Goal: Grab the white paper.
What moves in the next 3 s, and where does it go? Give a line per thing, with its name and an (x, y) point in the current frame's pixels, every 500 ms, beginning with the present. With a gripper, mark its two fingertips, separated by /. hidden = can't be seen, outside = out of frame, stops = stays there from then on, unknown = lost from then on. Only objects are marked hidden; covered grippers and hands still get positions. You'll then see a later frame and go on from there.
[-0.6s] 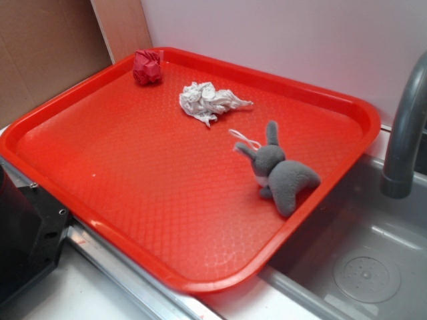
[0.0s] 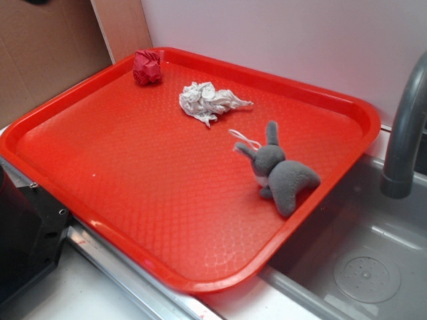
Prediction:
crumpled white paper: (210, 103) (210, 103) (210, 103) (214, 99) (193, 68) (128, 43) (40, 25)
robot's right gripper: outside/(56, 9) (151, 45)/(170, 68) (203, 76)/(211, 105) (213, 93)/(219, 120) (206, 78)/(215, 92) (107, 29)/(119, 34) (51, 26)/(67, 27)

